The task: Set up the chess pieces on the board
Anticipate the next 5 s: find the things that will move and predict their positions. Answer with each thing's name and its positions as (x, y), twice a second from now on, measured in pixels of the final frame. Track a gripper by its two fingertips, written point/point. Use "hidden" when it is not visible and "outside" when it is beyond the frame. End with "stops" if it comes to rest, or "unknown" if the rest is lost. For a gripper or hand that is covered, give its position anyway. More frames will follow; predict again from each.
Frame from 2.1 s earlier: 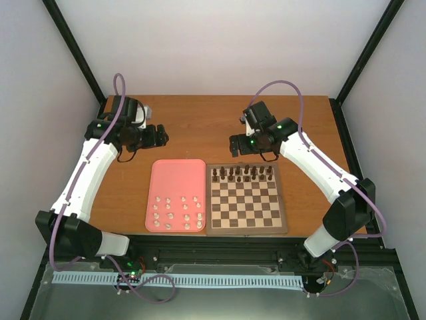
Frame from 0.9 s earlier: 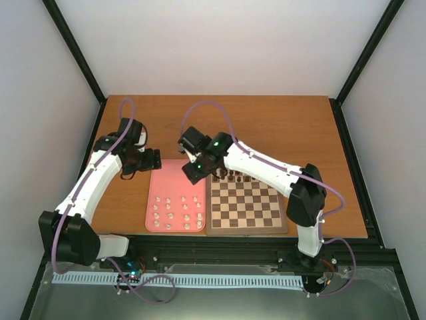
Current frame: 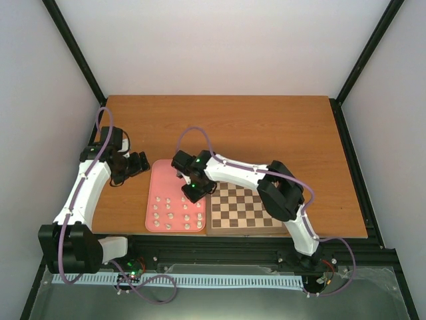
robot's right gripper: (191, 201)/(198, 197) (192, 199)/(197, 196) (193, 200)/(197, 197) (195, 200)/(196, 200) (199, 186)/(200, 186) (218, 209)/(218, 209) (214, 213)/(215, 213) (215, 216)/(216, 216) stops

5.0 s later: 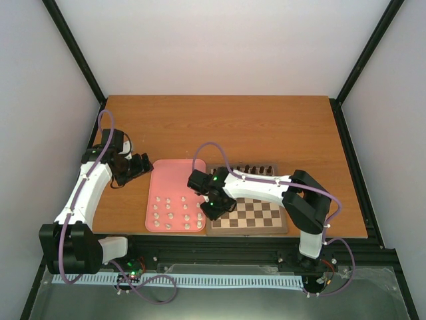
robot's right gripper: (213, 217)/(217, 214) (212, 217)/(218, 213) (203, 205)/(212, 199) (194, 211)/(201, 204) (191, 209)/(199, 202) (194, 204)/(201, 199) (195, 205)/(200, 202) (196, 206)/(199, 204) (198, 200)/(199, 200) (225, 205)/(225, 205) (225, 210)/(226, 210)

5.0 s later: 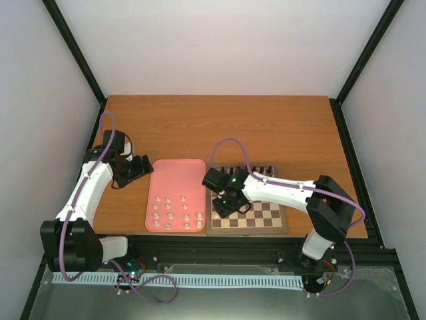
robot's right gripper: (225, 210)/(226, 210) (224, 213)/(224, 213) (223, 213)/(225, 212) (223, 214)/(229, 211) (211, 200)/(220, 195) (186, 198)/(194, 192) (179, 201)/(186, 196) (179, 199)/(183, 196) (182, 199)/(183, 198) (193, 185)/(193, 185) (233, 203)/(234, 203)

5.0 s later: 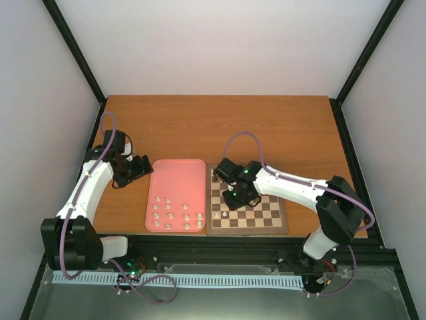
robot's right gripper: (234, 204)/(235, 204) (231, 210)/(231, 209) (233, 214)/(233, 214) (232, 214)/(233, 214) (232, 212)/(232, 212) (230, 213)/(235, 211) (225, 203)/(234, 200) (191, 198)/(201, 192) (181, 209)/(189, 203) stops

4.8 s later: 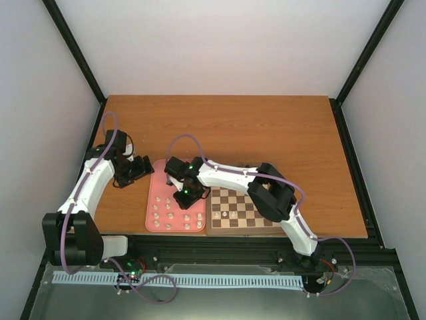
robot's right gripper: (182, 208)/(188, 204) (184, 207)/(186, 205) (187, 201)/(187, 201) (222, 192)/(222, 192) (243, 209)/(243, 209) (241, 212)/(242, 212) (242, 213)/(242, 213) (241, 212)/(242, 212) (240, 212)/(245, 210) (233, 201)/(244, 198) (206, 187)/(217, 182)

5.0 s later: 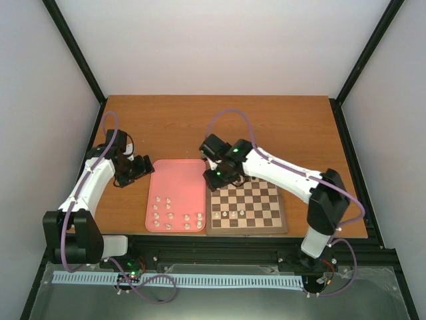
robot's left gripper: (134, 180)/(154, 170) (131, 177)/(151, 167) (112, 185)/(130, 171) (110, 187)/(128, 171) (112, 187)/(130, 172) (113, 188)/(131, 172) (114, 187)/(131, 172) stops
robot's right gripper: (208, 187)/(219, 182) (172, 184)/(182, 179) (168, 193)/(177, 188) (165, 199)/(173, 195) (166, 202)/(173, 198) (170, 202)/(170, 201) (186, 185)/(186, 185) (245, 194)/(246, 194) (252, 207)/(252, 207) (249, 213)/(250, 213) (250, 215)/(251, 215)

